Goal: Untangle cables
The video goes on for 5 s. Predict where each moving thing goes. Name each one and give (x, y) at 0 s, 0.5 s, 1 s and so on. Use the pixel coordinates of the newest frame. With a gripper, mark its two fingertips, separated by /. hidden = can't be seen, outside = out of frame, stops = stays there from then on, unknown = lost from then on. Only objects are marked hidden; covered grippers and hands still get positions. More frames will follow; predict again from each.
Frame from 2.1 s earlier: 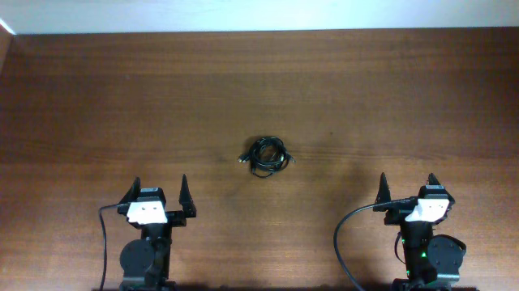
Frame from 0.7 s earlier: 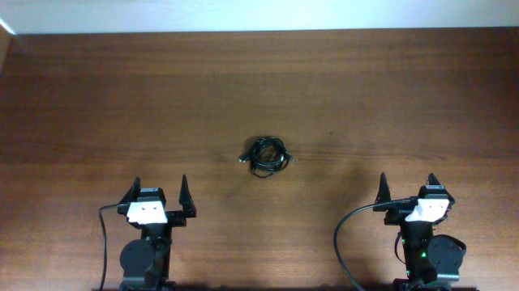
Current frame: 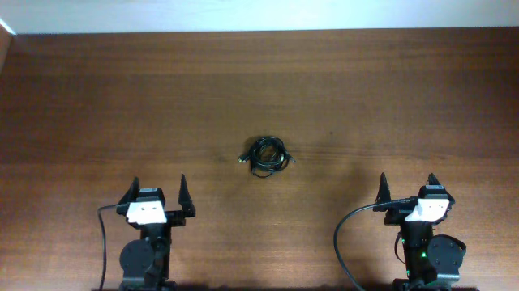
robot's left gripper: (136, 179)/(180, 176) (141, 164)/(189, 170) (156, 144)/(204, 162) (206, 123)/(236, 131) (219, 150)/(254, 155) (221, 137)/(257, 143) (226, 140)/(260, 145) (226, 139)/(261, 145) (221, 153)/(256, 150) (236, 152)/(253, 147) (242, 144)/(258, 141)
robot's right gripper: (384, 174)/(428, 175) (384, 174)/(428, 175) (383, 174)/(428, 175) (383, 175)/(428, 175) (382, 175)/(426, 175) (352, 201)/(371, 174) (404, 213)/(452, 209) (376, 179)/(402, 190) (325, 181)/(348, 186) (284, 186)/(309, 189) (280, 185)/(305, 187)

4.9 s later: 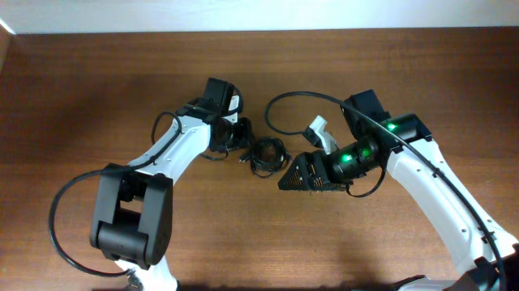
thin black cable: (266, 155) (266, 155) (267, 156) (270, 155) (283, 148) (295, 152) (289, 157) (291, 167) (295, 176) stops
black cable bundle: (268, 156) (268, 156) (268, 157) (271, 156) (284, 149) (297, 153) (292, 159) (296, 170) (302, 179) stops
robot's left gripper: (239, 143)/(254, 140) (240, 143)/(254, 143) (249, 149)/(257, 149) (257, 147)/(257, 147) (266, 134)/(266, 134) (285, 140)/(285, 140) (266, 137)/(266, 137) (244, 125)/(245, 125) (234, 141)/(241, 138) (241, 163)/(260, 161) (252, 180)/(269, 178)
robot's right gripper: (280, 186)/(305, 187) (280, 185)/(305, 187) (281, 185)/(305, 186) (281, 184)/(306, 185) (292, 170)/(326, 174) (296, 161)/(331, 169) (304, 165)/(341, 174) (319, 171)/(358, 181) (313, 170)/(351, 180) stops

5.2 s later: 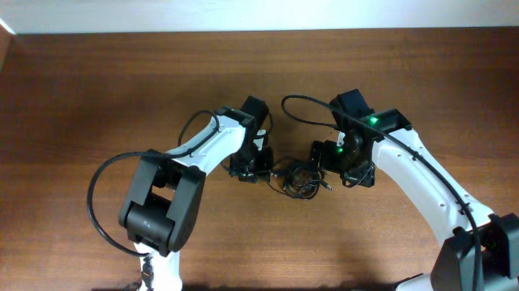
thin black cable: (295, 176) (296, 180) (292, 160) (287, 137) (285, 123) (289, 106) (277, 99) (240, 108) (209, 118) (203, 124) (200, 125)
black cable bundle: (302, 179) (301, 179) (285, 174) (267, 168) (266, 166) (276, 165) (281, 165) (278, 164) stops
robot's left gripper: (257, 181)/(268, 180) (268, 183)/(268, 183) (290, 148)/(290, 148) (292, 116)/(292, 116) (283, 88)/(283, 88) (283, 45)/(283, 45) (259, 41)/(259, 41) (156, 16)/(156, 16) (102, 63)/(102, 62) (112, 81)/(146, 71) (175, 96)/(208, 84)

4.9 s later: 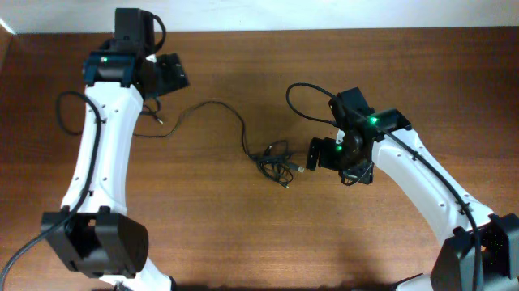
thin black cable: (200, 125) (200, 125) (200, 125) (208, 123) (226, 119) (252, 109) (270, 91) (237, 87) (233, 89) (255, 84) (224, 74)
black cable bundle: (276, 164) (276, 164) (276, 164) (271, 159) (266, 150) (281, 152) (286, 158) (244, 176) (254, 152) (268, 158) (272, 160)
robot's left gripper: (146, 91)/(182, 78) (224, 127)/(247, 122) (232, 144)/(251, 142) (239, 145)/(239, 145) (254, 95)/(254, 95) (269, 87)/(269, 87) (272, 61)/(272, 61) (235, 37)/(235, 37) (239, 34)/(239, 34) (257, 37)/(257, 37) (212, 21)/(212, 21)
robot's right gripper: (310, 165)/(347, 176) (310, 166)/(347, 177) (310, 166)/(347, 177) (310, 166)/(347, 177) (310, 165)/(347, 176) (300, 159)/(335, 170) (298, 158)/(333, 170) (298, 159)/(333, 171) (269, 153)/(295, 160) (282, 139)/(314, 146) (290, 145)/(324, 154)

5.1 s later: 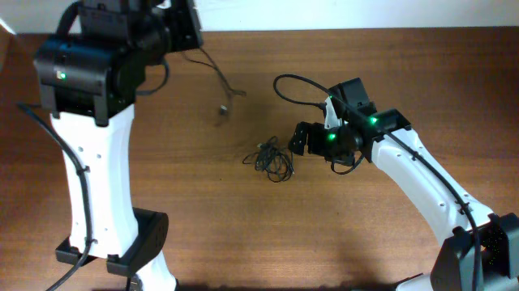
thin black cable: (211, 71) (165, 95) (177, 107) (187, 117) (187, 122) (188, 124) (188, 124) (187, 124) (190, 101) (199, 55) (199, 55)
robot's left gripper: (184, 15)/(184, 15) (157, 33)/(157, 33) (186, 74)/(186, 74) (209, 85)/(233, 82) (199, 89)/(229, 85) (199, 92)/(221, 86) (206, 98)/(222, 93) (210, 94)/(220, 91) (208, 80)/(208, 80) outside outside

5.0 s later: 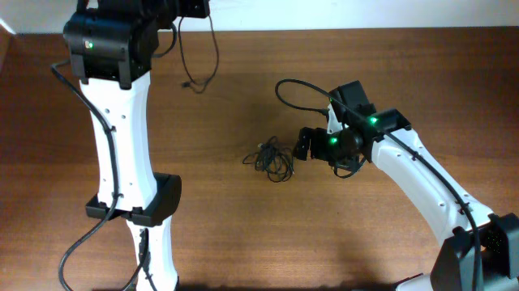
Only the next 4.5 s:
thin black cable: (199, 55) (216, 64) (205, 65) (198, 45) (169, 55) (127, 71) (126, 72) (120, 70) (104, 72) (92, 78)
robot's left gripper: outside (208, 1)/(208, 1) (185, 15)/(185, 15) outside (114, 9)/(114, 9) (29, 66)/(54, 43) (64, 77)/(91, 56) (66, 73)/(66, 73) (20, 42)/(43, 25) (36, 79)/(64, 56)
robot's right gripper: (296, 152)/(331, 161) (296, 152)/(331, 161) (296, 152)/(331, 161) (296, 153)/(331, 161) (296, 155)/(332, 164) (297, 157)/(333, 166) (298, 158)/(333, 167) (298, 159)/(334, 168) stops

